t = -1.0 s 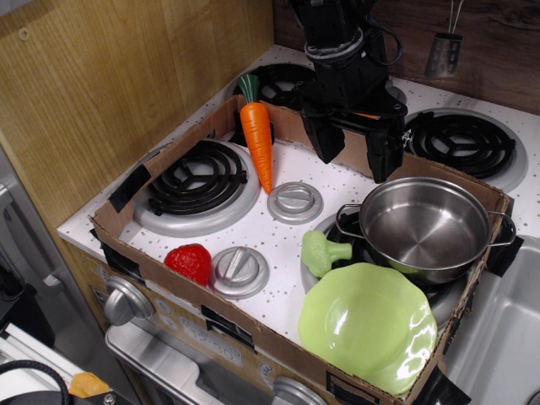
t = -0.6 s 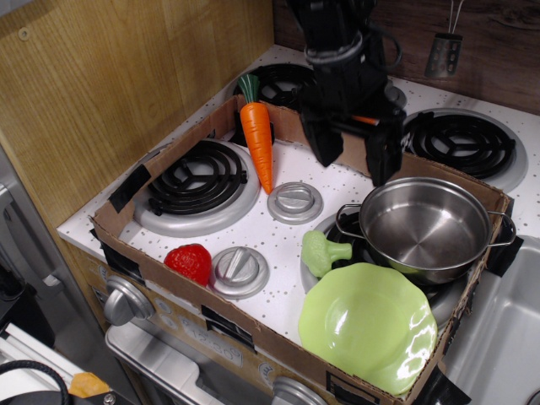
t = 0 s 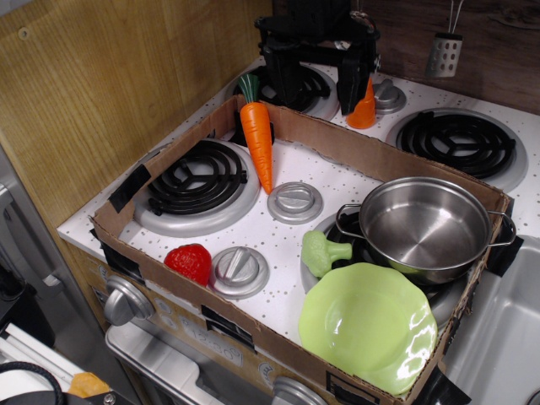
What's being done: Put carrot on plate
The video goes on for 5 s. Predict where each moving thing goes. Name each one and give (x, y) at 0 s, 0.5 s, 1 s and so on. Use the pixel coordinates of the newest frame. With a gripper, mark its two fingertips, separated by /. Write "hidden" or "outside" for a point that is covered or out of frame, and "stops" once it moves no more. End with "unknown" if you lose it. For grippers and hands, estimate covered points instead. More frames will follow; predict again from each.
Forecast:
orange toy carrot with green top: (257, 132) (257, 132) (257, 132) (260, 134) (265, 137) (272, 118) (278, 86) (333, 152) (379, 222) (404, 273) (429, 325)
black robot gripper: (288, 100)/(347, 115) (250, 122)/(314, 120) (229, 122)/(288, 131) (237, 135)/(293, 144) (243, 145)/(289, 153) (251, 133)/(291, 137) (256, 109)/(300, 109) (305, 174)/(359, 165) (344, 243)/(402, 225) (372, 297)/(427, 276) (399, 351)/(452, 326)

